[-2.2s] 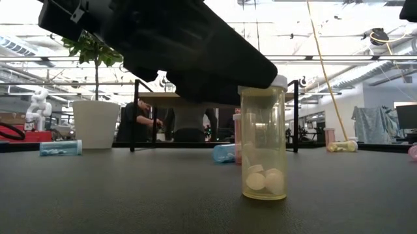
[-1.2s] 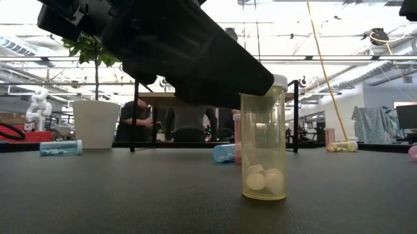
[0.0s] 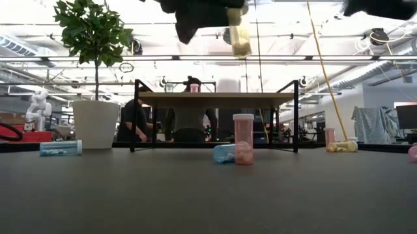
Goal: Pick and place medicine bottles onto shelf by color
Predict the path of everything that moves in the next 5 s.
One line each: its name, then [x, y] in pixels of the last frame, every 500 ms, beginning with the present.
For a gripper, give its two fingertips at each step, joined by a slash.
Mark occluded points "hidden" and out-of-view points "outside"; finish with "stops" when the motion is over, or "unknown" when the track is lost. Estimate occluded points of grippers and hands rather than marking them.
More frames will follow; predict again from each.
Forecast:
yellow pill bottle: [239, 32] [233, 33] [223, 62] [221, 84] [216, 90] stops
left gripper: [242, 3]/[235, 20] [237, 18]/[228, 26] [227, 53]/[219, 56] [225, 74]/[217, 78] [221, 83]/[213, 85] [221, 83]/[213, 85] [221, 83]/[213, 86] [222, 85]/[214, 88] [223, 86]/[214, 88] [220, 71]/[212, 74] [204, 67]/[199, 71]
right gripper: [344, 15]/[343, 4] [308, 9]/[306, 0] [297, 25]/[293, 15] [295, 42]/[289, 35] [293, 45]/[287, 37] [293, 45]/[287, 37] [293, 45]/[287, 37] [293, 45]/[287, 37] [293, 45]/[287, 37] [293, 44]/[287, 37] [288, 40]/[283, 32]

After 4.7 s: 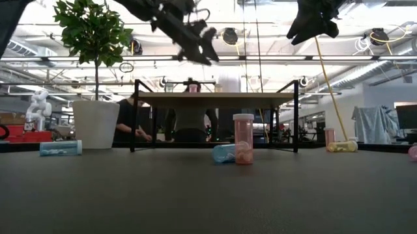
left gripper: [218, 60]/[210, 64] [195, 71]/[191, 75] [203, 82]/[196, 84] [203, 83]/[196, 84] [203, 83]/[197, 87] [203, 84]/[197, 87] [203, 85]/[197, 86] [200, 85]/[195, 86] [200, 84]/[194, 85] [200, 77]/[194, 81] outside
right gripper: [293, 44]/[287, 37] [285, 38]/[281, 29] [285, 38]/[281, 29] [285, 38]/[281, 29] [285, 38]/[281, 29] [285, 38]/[281, 29] [285, 38]/[281, 29] [285, 38]/[281, 30] [285, 38]/[281, 30] [287, 36]/[282, 28] [294, 27]/[290, 21]

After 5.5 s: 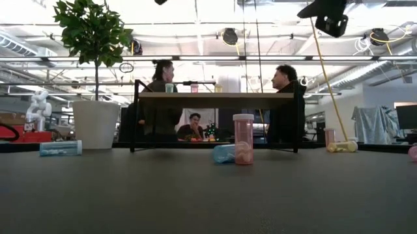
left gripper: outside outside outside outside outside [264, 10]/[249, 36] [275, 6]/[260, 31] [256, 29]/[240, 50] [220, 73]/[196, 91] [168, 103]/[137, 115] [182, 91]/[154, 103]
right gripper: [302, 18]/[298, 15] outside [317, 32]/[315, 1] outside outside [348, 42]/[345, 28] [344, 31]/[346, 17] [355, 28]/[355, 12] [360, 37]/[358, 25] [367, 52]/[365, 40] [372, 55]/[372, 43]

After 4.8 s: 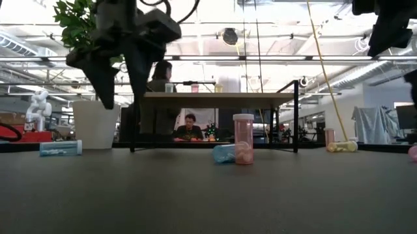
pink pill bottle: [415, 153] [415, 153] [415, 153] [415, 153] [415, 153] [415, 153] [415, 153] [415, 153] [415, 153] [412, 152] [407, 150]
left gripper: [139, 104]/[109, 109] [246, 72]/[220, 93] outside outside outside outside [292, 65]/[277, 87] [280, 40]/[268, 60] [281, 30]/[270, 52] stops
right gripper: [369, 56]/[369, 44] [375, 53]/[376, 42] [372, 52]/[376, 40] [376, 58]/[380, 46] [379, 74]/[385, 63] [380, 94]/[391, 86] [370, 104]/[385, 103] [370, 109]/[387, 113] [403, 131]/[416, 128] [400, 156]/[416, 156] [392, 154]/[415, 154]

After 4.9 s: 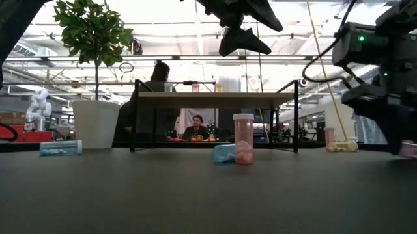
pink pill bottle: [410, 150] [396, 150] [384, 150] [381, 149] [328, 62] [297, 14] hidden hidden [281, 1] [279, 3] [278, 4]
left gripper: [281, 29]/[270, 52] [285, 21]/[274, 45] [287, 16]/[276, 41] [282, 21]/[271, 44] outside outside outside outside outside outside outside
right gripper: [395, 154]/[416, 154] [381, 152]/[405, 152] [376, 151]/[396, 150] [384, 153]/[394, 149] [329, 66]/[333, 58] [298, 17]/[300, 12] [288, 1]/[290, 0] [286, 1]/[288, 0] [287, 5]/[286, 2] [291, 13]/[286, 6] [295, 22]/[285, 11]

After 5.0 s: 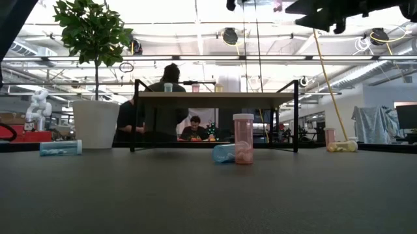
pink pill bottle: [278, 4] [255, 48] [254, 64] [254, 57] [244, 43] [243, 33] [265, 3] [247, 32] [215, 64] [199, 73] [195, 84]
left gripper: outside [259, 38]/[251, 43] [259, 55]/[251, 59] [258, 47]/[250, 52] [249, 33]/[241, 38] [248, 23]/[239, 29] outside [252, 19]/[244, 25] [223, 55]/[214, 57] [206, 63]/[196, 66] [201, 75]/[191, 78]
right gripper: [295, 22]/[285, 11] [300, 29]/[291, 17] [302, 35]/[291, 25] [300, 39]/[289, 30] [293, 42]/[283, 31] [295, 49]/[286, 38] [281, 19]/[281, 0] [277, 19]/[278, 1] [282, 24]/[282, 3] [284, 26]/[283, 7] [286, 28]/[284, 10]

